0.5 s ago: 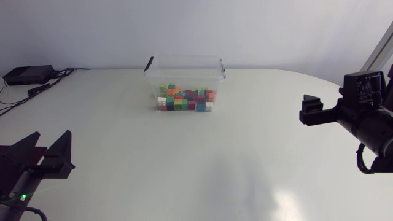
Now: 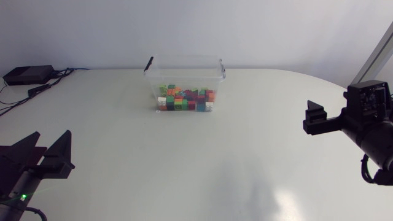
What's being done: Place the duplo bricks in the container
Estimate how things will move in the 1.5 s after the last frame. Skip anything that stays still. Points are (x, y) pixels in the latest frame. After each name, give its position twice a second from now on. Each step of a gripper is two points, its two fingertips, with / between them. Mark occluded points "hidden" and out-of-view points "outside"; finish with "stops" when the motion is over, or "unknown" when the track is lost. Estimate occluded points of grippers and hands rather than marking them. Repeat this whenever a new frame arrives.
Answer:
robot's right gripper: (303, 105)/(341, 97) (308, 115)/(347, 107) (311, 124)/(351, 118) (309, 134)/(345, 132)

